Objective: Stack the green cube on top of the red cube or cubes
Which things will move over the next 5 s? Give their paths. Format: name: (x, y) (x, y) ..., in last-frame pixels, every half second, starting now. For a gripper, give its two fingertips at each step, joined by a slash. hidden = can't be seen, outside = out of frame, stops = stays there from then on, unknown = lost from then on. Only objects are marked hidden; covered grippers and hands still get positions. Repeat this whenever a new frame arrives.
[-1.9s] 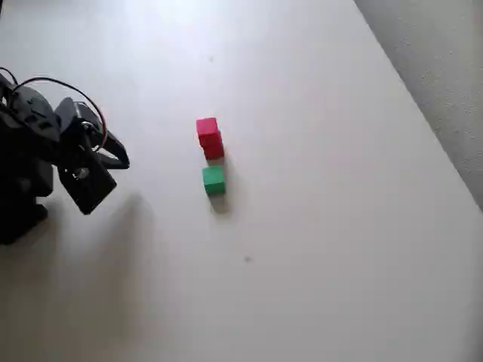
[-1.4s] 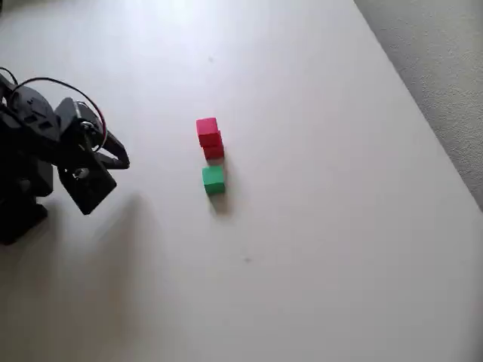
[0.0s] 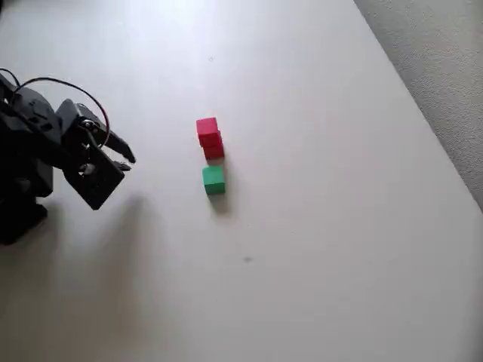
green cube: (214, 180) (214, 180) (214, 180) (214, 180) (214, 180) (211, 161) (208, 137) (204, 116) stops
black robot gripper: (134, 162)/(130, 169) (176, 154)/(156, 167) (212, 167)/(185, 179) (229, 169)/(198, 181) (228, 175)/(201, 184) (224, 159)/(199, 166) (219, 135)/(196, 142) (215, 114)/(193, 121) (213, 110)/(191, 116) stops

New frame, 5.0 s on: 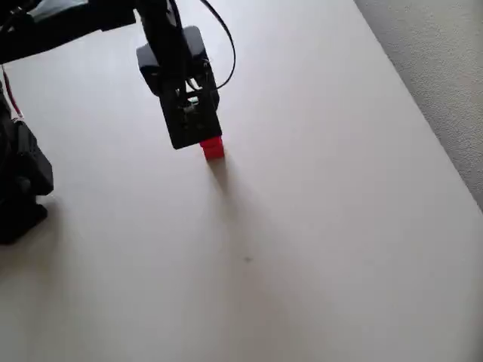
black robot gripper: (215, 110)/(192, 116) (216, 112)/(194, 118) (219, 114)/(195, 120) (224, 114)/(195, 120) (226, 112)/(195, 118) (202, 73)/(169, 85) (171, 78)/(145, 90) (145, 127)/(133, 134) (125, 167)/(124, 169) stops

